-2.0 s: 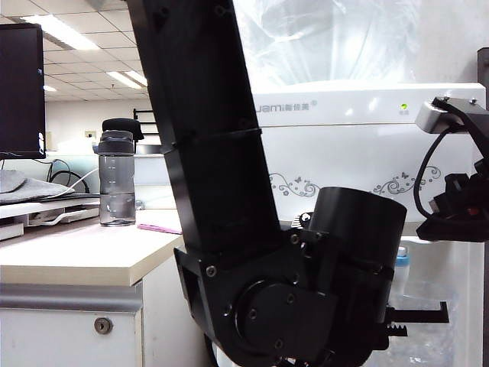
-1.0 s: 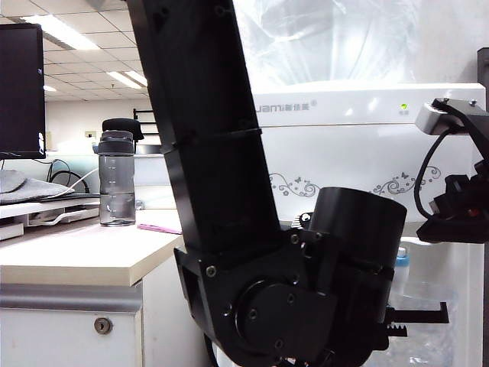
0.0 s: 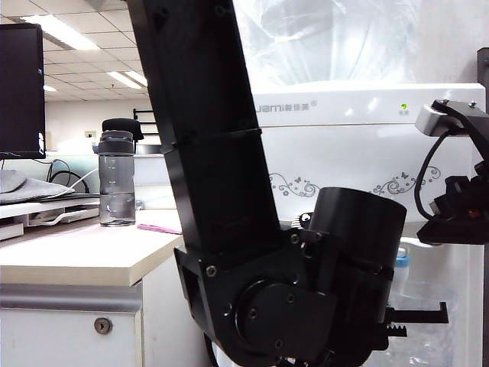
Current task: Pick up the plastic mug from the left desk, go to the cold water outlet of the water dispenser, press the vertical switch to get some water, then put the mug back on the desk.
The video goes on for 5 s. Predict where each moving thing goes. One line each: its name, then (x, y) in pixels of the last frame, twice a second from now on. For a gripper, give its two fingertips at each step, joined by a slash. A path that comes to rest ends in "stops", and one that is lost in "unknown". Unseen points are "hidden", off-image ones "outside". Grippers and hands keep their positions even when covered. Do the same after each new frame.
robot's right gripper: (420, 242)/(420, 242) (420, 242)/(420, 242) (422, 245)/(422, 245) (422, 246)/(422, 246) (423, 249)/(423, 249) (434, 274)/(434, 274) (434, 259)/(434, 259) (432, 203)/(432, 203) (419, 211)/(419, 211) (415, 229)/(415, 229) (419, 236)/(419, 236)

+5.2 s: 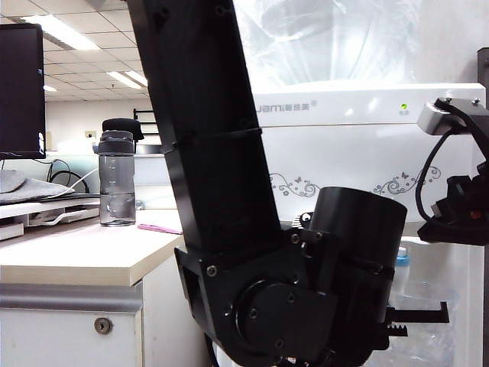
robot's right gripper: (421, 238)/(421, 238) (421, 238)/(421, 238) (418, 239)/(418, 239) (418, 240)/(418, 240) (419, 243)/(419, 243) (422, 244)/(422, 244) (427, 255)/(427, 255) (442, 285)/(442, 285) (445, 230)/(445, 230) (437, 202)/(437, 202) (425, 229)/(425, 229)

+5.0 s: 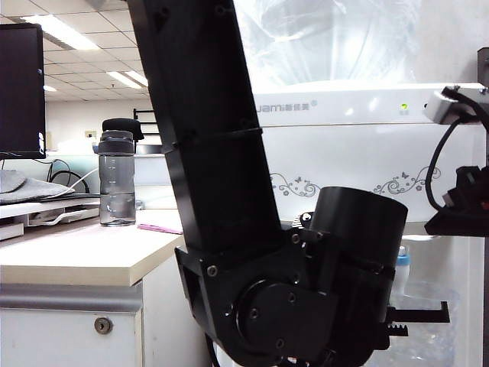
white lever of blue tap: (414, 239) (414, 240) (414, 241) (414, 241) (414, 242) (415, 243) (415, 244) (416, 248) stops
robot's right gripper: (425, 228)/(425, 228) (425, 232)/(425, 232) (423, 240)/(423, 240) (425, 241)/(425, 241) (426, 244)/(426, 244) (427, 245)/(427, 245) (429, 247)/(429, 247) (430, 251)/(430, 251) (432, 257)/(432, 257) stops

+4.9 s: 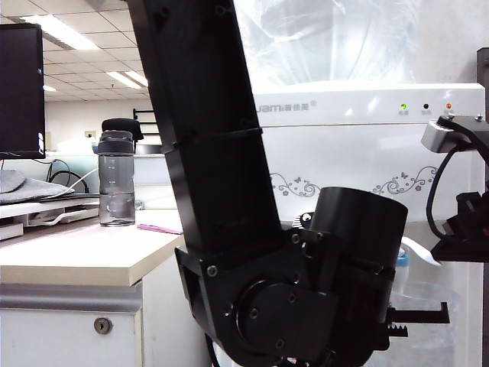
clear plastic mug: (415, 330) (415, 330) (415, 331) (415, 331) (415, 331) (415, 332) (415, 332) (415, 333) (415, 334) (414, 337) (413, 344)
white lever of blue tap: (416, 249) (416, 249) (416, 249) (416, 249) (416, 249) (416, 249) (416, 249) (416, 247) (414, 239) stops
robot's left gripper: (352, 310)/(353, 310) (352, 310)/(353, 310) (352, 310)/(353, 310) (353, 310)/(353, 310) (353, 310)/(353, 310) (352, 310)/(353, 310) (352, 310)/(353, 310) (352, 310)/(353, 310) (352, 311)/(353, 311) (352, 312)/(353, 312) (352, 321)/(353, 321)
robot's right gripper: (432, 256)/(432, 256) (432, 256)/(432, 256) (432, 256)/(432, 256) (432, 256)/(432, 256) (432, 256)/(432, 256) (432, 256)/(432, 256) (432, 255)/(432, 255) (431, 250)/(431, 250) (437, 189)/(437, 189) (449, 159)/(449, 159) (451, 153)/(451, 153)

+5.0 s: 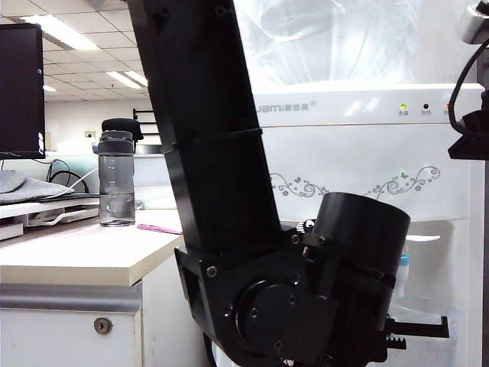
clear plastic mug: (413, 344) (426, 349) (438, 352) (439, 338) (440, 322) (438, 323) (437, 322) (439, 317) (441, 318) (443, 313) (444, 309)
robot's left gripper: (352, 320)/(353, 320) (359, 326)/(360, 326) (375, 331)/(376, 331) (378, 315)/(378, 315) (381, 295)/(381, 295) (377, 296)/(378, 296) (376, 298)/(376, 298) (376, 293)/(377, 293) (379, 294)/(380, 294) (379, 286)/(379, 286) (380, 281)/(380, 281)
robot's right gripper: (451, 153)/(451, 153) (456, 153)/(456, 153) (455, 141)/(455, 141) (460, 125)/(460, 125) (470, 105)/(470, 105) (484, 92)/(484, 92) stops

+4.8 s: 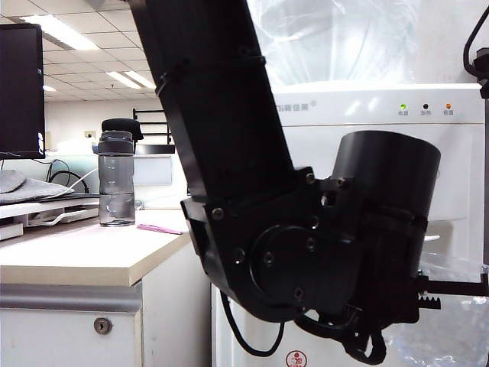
clear plastic mug: (444, 309) (445, 310) (446, 309) (457, 301) (471, 298) (479, 273) (484, 234) (485, 182) (481, 145) (472, 99) (441, 41)
robot's left gripper: (379, 281)/(380, 282) (380, 281)/(380, 281) (382, 280)/(383, 280) (397, 267)/(398, 267) (414, 260)/(414, 260) (422, 239)/(423, 239) (423, 211)/(423, 211) (420, 167)/(421, 167) (416, 135)/(417, 135) (405, 96)/(406, 96) (376, 40)/(376, 39)
robot's right gripper: (485, 93)/(485, 93) (485, 93)/(485, 93) (487, 93)/(487, 93) outside outside outside outside outside outside stops

